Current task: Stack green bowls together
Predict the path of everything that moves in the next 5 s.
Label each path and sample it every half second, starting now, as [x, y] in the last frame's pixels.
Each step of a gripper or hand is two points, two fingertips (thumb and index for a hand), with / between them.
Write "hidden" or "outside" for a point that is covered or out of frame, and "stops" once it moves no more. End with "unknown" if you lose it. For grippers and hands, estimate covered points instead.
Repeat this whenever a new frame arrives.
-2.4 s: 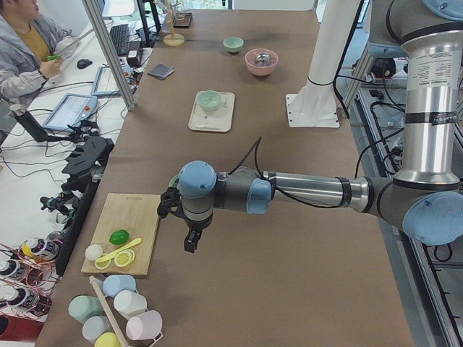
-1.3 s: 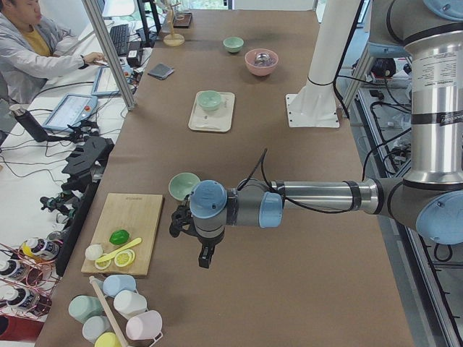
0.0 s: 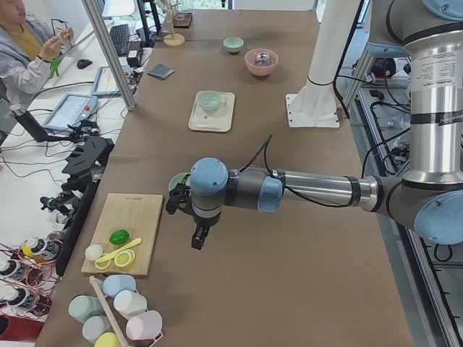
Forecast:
green bowl: [233, 45] [233, 45] [233, 45] [233, 45] [233, 45] [232, 45] [228, 45] [223, 46] [214, 57] [208, 66] [207, 74]
hand on the left: [57, 40]/[60, 36] [36, 19]/[36, 15] [35, 18]/[34, 15] [37, 21]/[37, 18] [38, 24]/[40, 22] [54, 34]/[58, 32] [49, 32]/[52, 29] [44, 30]/[46, 27] [38, 30]/[39, 27] stops
hand on the right: [64, 32]/[69, 29] [42, 9]/[40, 4] [41, 7]/[38, 2] [42, 9]/[39, 3] [44, 11]/[41, 4] [65, 24]/[72, 21] [58, 21]/[62, 17] [52, 18]/[52, 14] [48, 18]/[47, 14] [45, 16]/[44, 12] [44, 13]/[42, 8]
robot's left gripper: [200, 244]/[210, 219] [191, 236]/[201, 211] [186, 221]/[195, 198] [183, 211]/[191, 189] [183, 209]/[191, 187] [184, 208]/[191, 186] [184, 210]/[192, 188] [180, 212]/[187, 190] [178, 206]/[185, 187] [182, 205]/[187, 189] [184, 203]/[187, 194]
robot's right gripper: [224, 9]/[223, 3] [223, 12]/[222, 6] [223, 27]/[223, 22] [227, 37]/[226, 32] [234, 40]/[233, 35] [235, 42]/[234, 38] [232, 42]/[232, 42] [223, 42]/[223, 42] [214, 54]/[214, 54] [211, 63]/[211, 63] [211, 69]/[212, 69]

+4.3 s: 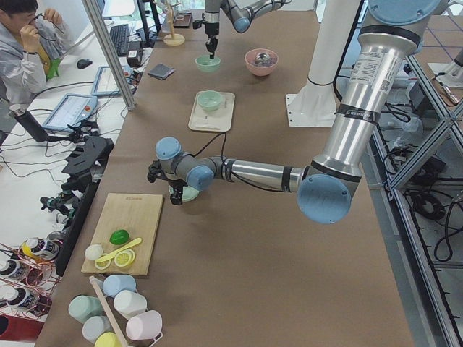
green bowl: [208, 64] [207, 71] [207, 79] [208, 86] [208, 91] [209, 93] [209, 95] stops
green bowl: [184, 187] [186, 183] [187, 180] hidden hidden hidden hidden [201, 102] [205, 94] stops
hand on the left: [34, 30]/[35, 26] [36, 29]/[37, 25] [37, 28]/[38, 24] [38, 28]/[39, 24] [38, 28]/[39, 24] [38, 30]/[40, 27] [38, 33]/[41, 30] [38, 32]/[41, 31] [37, 28]/[39, 25] [50, 34]/[53, 31] [71, 45]/[76, 44]
hand on the right: [45, 17]/[44, 14] [44, 14]/[43, 10] [44, 10]/[42, 6] [43, 9]/[41, 4] [43, 10]/[42, 6] [46, 15]/[47, 12] [49, 19]/[52, 18] [49, 20]/[52, 19] [44, 14]/[43, 10] [47, 16]/[47, 12] [56, 22]/[58, 20]
robot's left gripper: [180, 204]/[186, 187] [183, 205]/[188, 192] [185, 195]/[185, 194] [187, 177]/[187, 176] [192, 151]/[192, 150] [194, 137]/[194, 136] [197, 130]/[197, 129] [203, 115]/[203, 114] [206, 103]/[205, 102] stops
robot's right gripper: [211, 60]/[211, 60] [211, 67]/[211, 67] [211, 75]/[212, 75] [210, 82]/[210, 82] [212, 87]/[212, 87] [212, 88]/[213, 88] [211, 90]/[212, 88] [204, 70]/[211, 67] [204, 43]/[210, 41] [207, 35]/[211, 32] [208, 33]/[212, 30]

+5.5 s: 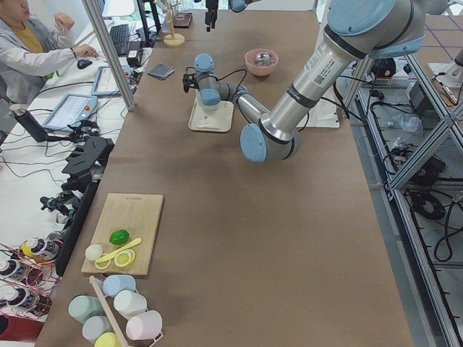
hand on the left: [91, 55]/[98, 56] [94, 56]/[101, 57] [98, 58]/[104, 58] [100, 59]/[107, 59] [100, 58]/[106, 58] [99, 58]/[105, 58] [73, 52]/[79, 52] [59, 64]/[64, 65] [54, 69]/[59, 71] [57, 68]/[63, 71] [57, 67]/[64, 70]
hand on the right: [64, 27]/[69, 27] [63, 27]/[69, 26] [63, 27]/[69, 26] [63, 27]/[69, 25] [63, 27]/[68, 25] [62, 27]/[68, 25] [51, 25]/[55, 25] [45, 38]/[48, 40] outside outside outside
robot's left gripper: [205, 102]/[205, 98] [204, 104]/[204, 89] [195, 121]/[196, 104] [185, 168]/[192, 149] [173, 211]/[186, 192] [190, 246]/[202, 223] [190, 253]/[202, 229] [188, 258]/[199, 233] [199, 255]/[207, 229] [204, 243]/[210, 218] [206, 238]/[213, 213]
robot's right gripper: [208, 33]/[213, 30] [208, 33]/[213, 30] [209, 31]/[212, 27] [212, 24]/[213, 20] [214, 18]/[214, 13] [216, 15]/[215, 9] [216, 15]/[215, 9] [216, 14]/[215, 8] [217, 14]/[217, 8] [220, 14]/[220, 8] [224, 13]/[224, 7]

